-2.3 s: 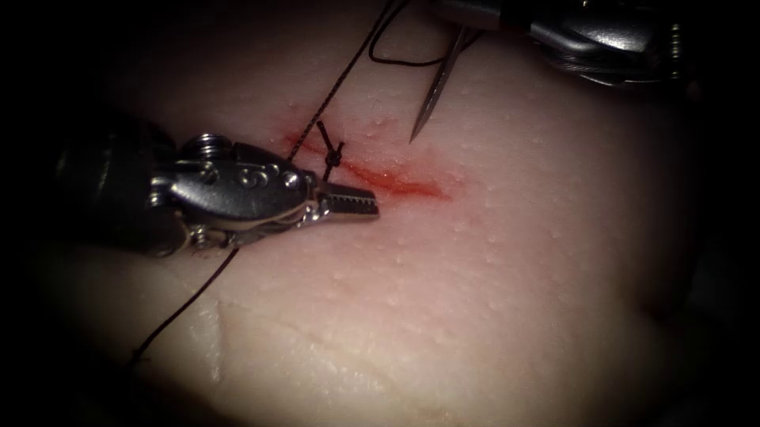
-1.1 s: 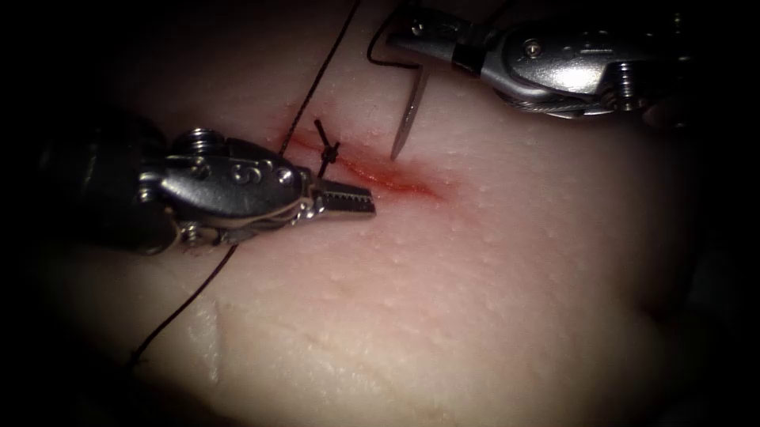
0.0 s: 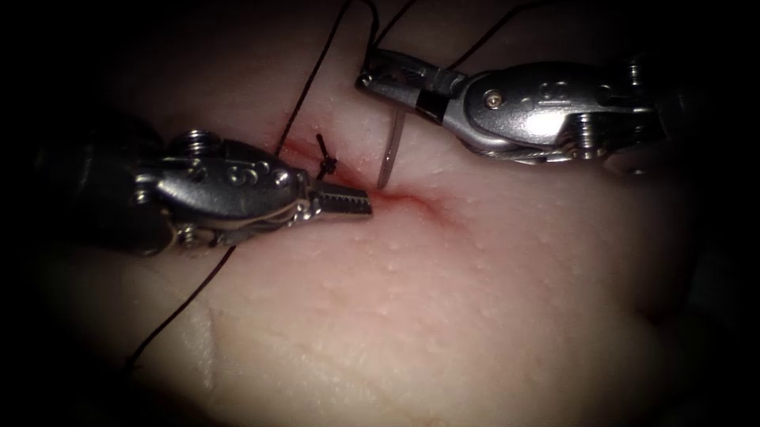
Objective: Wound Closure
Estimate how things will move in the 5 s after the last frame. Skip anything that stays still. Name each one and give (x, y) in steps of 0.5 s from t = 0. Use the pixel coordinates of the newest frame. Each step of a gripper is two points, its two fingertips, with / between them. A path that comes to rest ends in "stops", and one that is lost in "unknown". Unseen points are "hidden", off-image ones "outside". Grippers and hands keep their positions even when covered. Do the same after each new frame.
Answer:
curved suture needle: (391, 128) (382, 141) (376, 151) (372, 157) (370, 177) (374, 184) (398, 135) (401, 126) (405, 114) (411, 100) (415, 90)
right gripper: (357, 82)/(369, 56) (346, 96)/(359, 68) (337, 107)/(350, 77) (334, 113)/(347, 83) (338, 142)/(350, 112) (348, 155)/(360, 125) (370, 95)/(383, 64) (370, 82)/(384, 52) (374, 63)/(389, 34) (384, 43)/(396, 19) (393, 29)/(401, 10)

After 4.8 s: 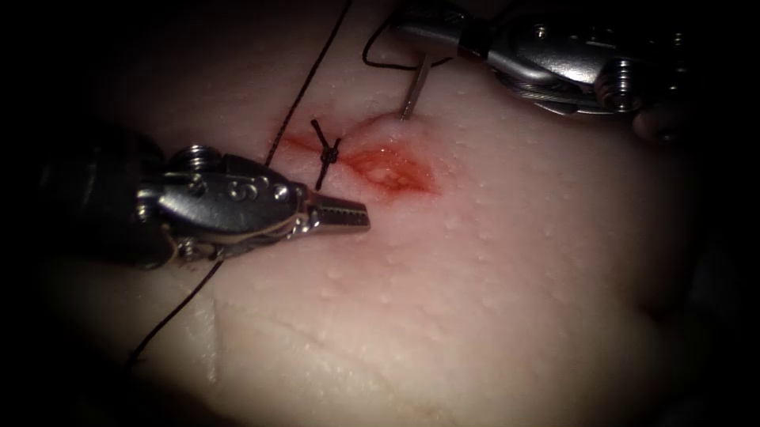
curved suture needle: (414, 91) (415, 88) (414, 87) (409, 87) (405, 88) (406, 82) (410, 78) (410, 77) (405, 81) (401, 84) (395, 93)
black suture thread: (308, 81) (319, 81) (328, 81) (326, 81) (323, 81) (322, 81) (324, 81) (326, 81) (326, 81) (325, 81) (317, 81)
right gripper: (391, 31)/(400, 11) (395, 27)/(404, 9) (399, 25)/(406, 10) (394, 28)/(400, 14) (389, 30)/(394, 18) (390, 23)/(395, 12) (395, 17)/(400, 7) (396, 15)/(401, 6) (393, 20)/(396, 11) (386, 24)/(390, 15) (375, 40)/(379, 31)

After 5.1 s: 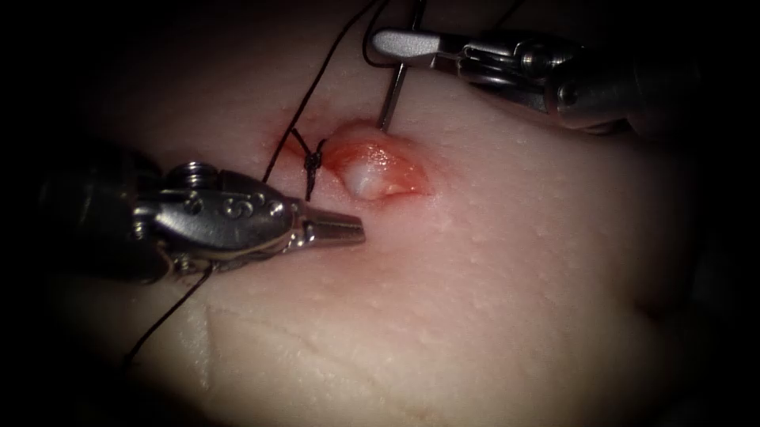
curved suture needle: (393, 95) (389, 98) (378, 123) (390, 129) (401, 125) (400, 130) (398, 136) (392, 154) (385, 171) (388, 164) (389, 160)
left gripper: (361, 222)/(365, 238) (359, 221)/(363, 237) (358, 221)/(361, 237) (359, 221)/(363, 237) (361, 221)/(364, 237) (363, 221)/(366, 237) (365, 221)/(368, 237) (356, 222)/(359, 238) (342, 215)/(343, 246) (358, 189)/(351, 282) (388, 200)/(376, 290)
right gripper: (373, 44)/(376, 34) (366, 49)/(370, 39) (348, 91)/(352, 80) (351, 83)/(350, 70) (376, 57)/(373, 44) (382, 67)/(380, 51) (375, 73)/(377, 60) (372, 90)/(373, 74) (385, 109)/(382, 84) (424, 101)/(418, 76) (422, 103)/(418, 78)

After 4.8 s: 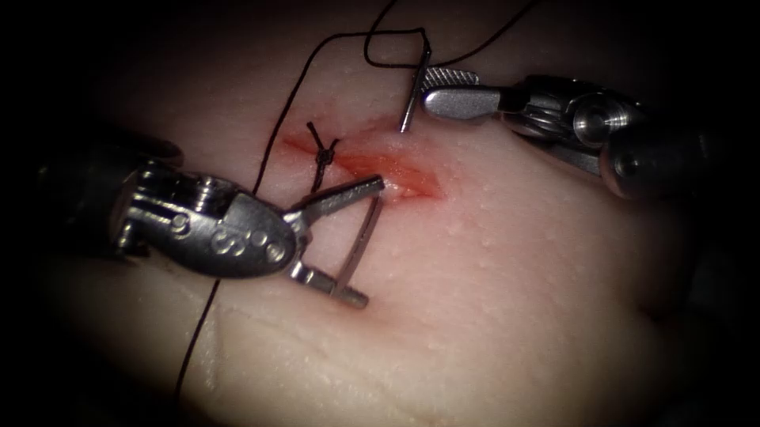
curved suture needle: (389, 164) (389, 154) (387, 189) (380, 238) (379, 232) (374, 182) (366, 24) (392, 109) (407, 173) (410, 185) (423, 178)
black suture thread: (299, 81) (304, 76) (296, 56) (303, 66) (316, 88) (324, 102) (315, 93) (319, 89) (327, 87) stops
left gripper: (382, 184)/(367, 302) (397, 223)/(391, 272) (385, 234)/(382, 268) (388, 262)/(386, 299) (382, 262)/(377, 308) (387, 210)/(383, 264) (424, 31)/(430, 84) (423, 160)/(426, 208) (445, 251)/(446, 291) (453, 266)/(453, 304) (431, 237)/(436, 337)
right gripper: (424, 102)/(419, 77) (419, 104)/(416, 78) (419, 113)/(410, 88) (429, 126)/(419, 98) (441, 137)/(428, 108) (455, 155)/(439, 122) (475, 189)/(454, 150) (484, 182)/(457, 152) (469, 179)/(444, 166) (425, 165)/(419, 151) (408, 144)/(409, 132)

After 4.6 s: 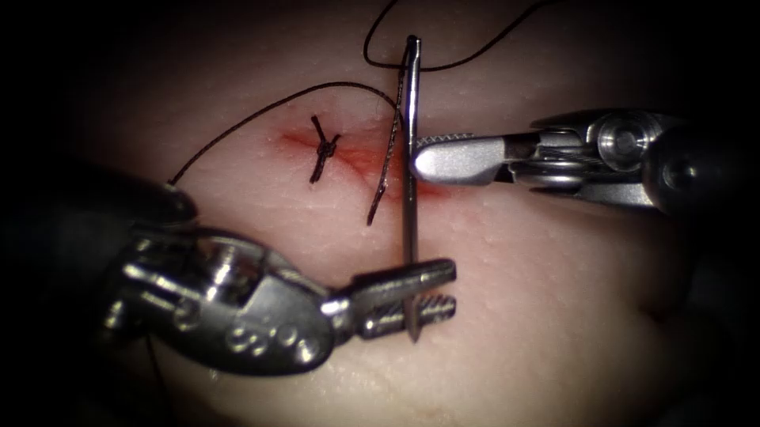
curved suture needle: (411, 187) (426, 176) (442, 165) (451, 138) (456, 124) (454, 126) (447, 118) (439, 105) (434, 96) (423, 87) (411, 98)
black suture thread: (327, 85) (327, 85) (328, 84) (328, 85) (328, 85) (330, 85) (333, 88) (336, 91) (336, 93) (335, 98) (335, 102)
left gripper: (455, 269)/(455, 307) (425, 229)/(431, 345) (394, 189)/(407, 382) (388, 178)/(391, 260) (381, 174)/(378, 188) (380, 177)/(374, 189) (380, 181)/(374, 191) (377, 189)/(369, 199) (372, 194)/(364, 203) (366, 199)/(357, 208) (364, 200)/(354, 208)
right gripper: (416, 163)/(414, 148) (406, 139)/(407, 128) (397, 116)/(400, 108) (417, 68)/(420, 55) (428, 40)/(431, 25) (427, 42)/(429, 25) (421, 35)/(425, 17) (413, 28)/(420, 8) (409, 23)/(417, 5) (397, 21)/(407, 3) (383, 37)/(396, 12)

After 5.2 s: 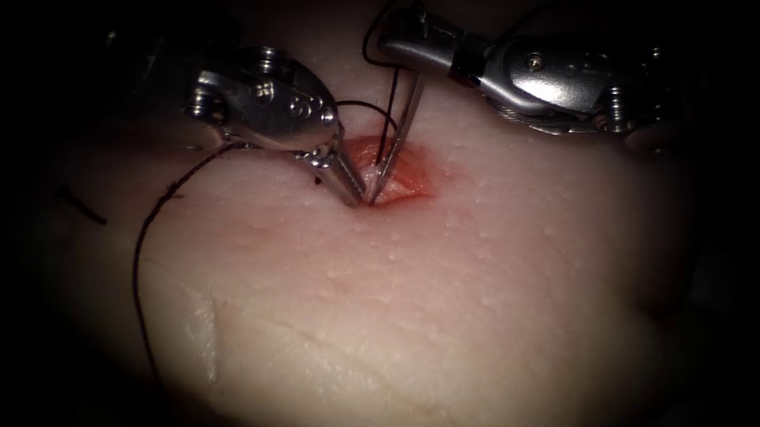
curved suture needle: (407, 104) (426, 91) (433, 93) (416, 117) (422, 106) (418, 109) (418, 107) (411, 103) (408, 103) (401, 110) (400, 114)
black suture thread: (335, 103) (338, 107) (338, 115) (336, 122) (336, 113) (334, 111) (331, 111) (329, 109) stops
left gripper: (363, 198)/(354, 206) (370, 236)/(361, 247) (348, 270)/(338, 283) (335, 268)/(327, 281) (355, 266)/(348, 282) (363, 212)/(361, 231) (352, 240)/(351, 259) (362, 233)/(362, 252) (353, 237)/(353, 256) (353, 242)/(351, 261) (355, 248)/(353, 265)
right gripper: (379, 44)/(393, 15) (397, 34)/(410, 7) (400, 34)/(414, 8) (381, 65)/(397, 37) (393, 47)/(406, 19) (388, 55)/(401, 26) (390, 46)/(403, 19) (386, 38)/(399, 13) (386, 34)/(398, 10) (379, 44)/(387, 21) (373, 48)/(382, 27)

